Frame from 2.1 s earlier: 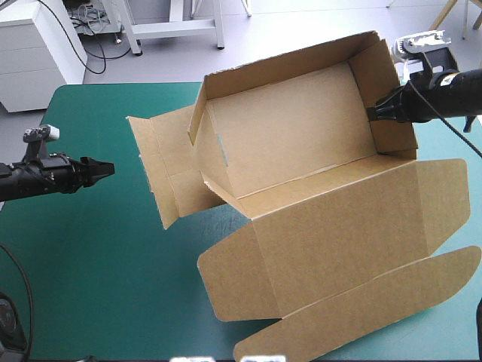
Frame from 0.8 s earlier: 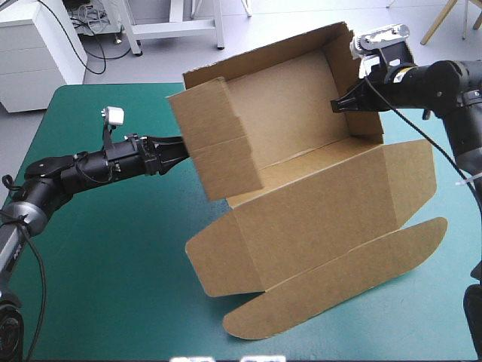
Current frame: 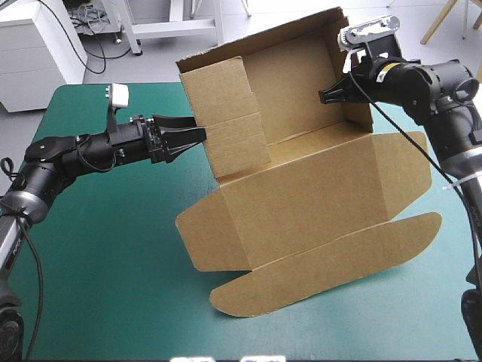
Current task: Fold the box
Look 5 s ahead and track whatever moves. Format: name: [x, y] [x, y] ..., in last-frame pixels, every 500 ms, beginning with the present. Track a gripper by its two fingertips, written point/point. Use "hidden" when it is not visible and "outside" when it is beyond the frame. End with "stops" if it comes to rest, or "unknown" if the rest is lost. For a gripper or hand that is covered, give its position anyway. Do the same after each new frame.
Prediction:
brown cardboard box: [300, 166] [296, 153] [292, 139] [294, 133] [286, 166] [275, 205] [268, 233] [267, 234] [267, 230] stops
left gripper: [203, 122]/[206, 135] [211, 106]/[220, 112] [216, 83]/[222, 99] [217, 72]/[227, 93] [214, 99]/[229, 112] [210, 136]/[227, 140] [204, 166]/[225, 164] [203, 160]/[224, 155] [203, 145]/[223, 139] [195, 131]/[212, 132] [181, 119]/[195, 131]
right gripper: [320, 97]/[335, 95] [318, 88]/[334, 86] [319, 77]/[337, 77] [324, 73]/[342, 74] [313, 97]/[332, 98] [297, 127]/[318, 131] [285, 148]/[310, 157] [284, 141]/[303, 152] [284, 127]/[296, 140] [291, 119]/[301, 132] [302, 114]/[314, 126]

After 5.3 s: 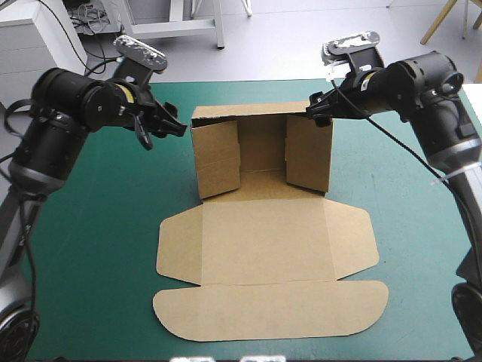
brown cardboard box: [267, 228] [267, 228] [267, 228] [266, 227] [271, 229] [289, 238] [283, 234] [280, 232] [280, 232] [288, 234] [302, 236]
left gripper: [173, 112]/[185, 130] [144, 166]/[156, 179] [116, 220]/[126, 227] [105, 239]/[115, 243] stops
right gripper: [307, 111]/[322, 122] [309, 136]/[319, 137] [310, 160]/[317, 152] [305, 170]/[315, 162] [304, 165]/[320, 163] [320, 147]/[340, 153] [307, 148]/[327, 157] [322, 130]/[336, 140] [317, 131]/[328, 144] [309, 138]/[323, 150] [309, 137]/[331, 146]

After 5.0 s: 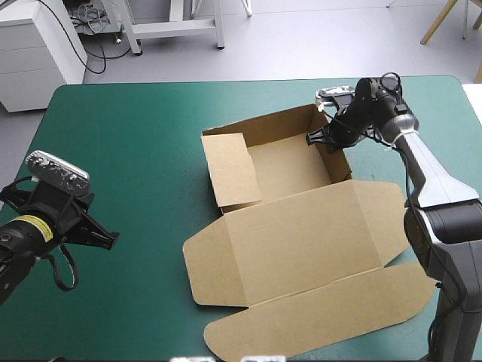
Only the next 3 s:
brown cardboard box: [301, 238] [360, 190] [410, 194] [412, 200] stops
left gripper: [106, 237]/[116, 241] [106, 237]/[116, 241] [106, 237]/[116, 241] [106, 237]/[116, 241] [106, 236]/[116, 240] [102, 235]/[112, 239] [101, 258]/[110, 261]
right gripper: [307, 139]/[329, 148] [391, 103]/[413, 114] [452, 112]/[473, 131] [459, 111]/[471, 131] [460, 78]/[475, 93] [414, 83]/[433, 87] [380, 169]/[399, 161]

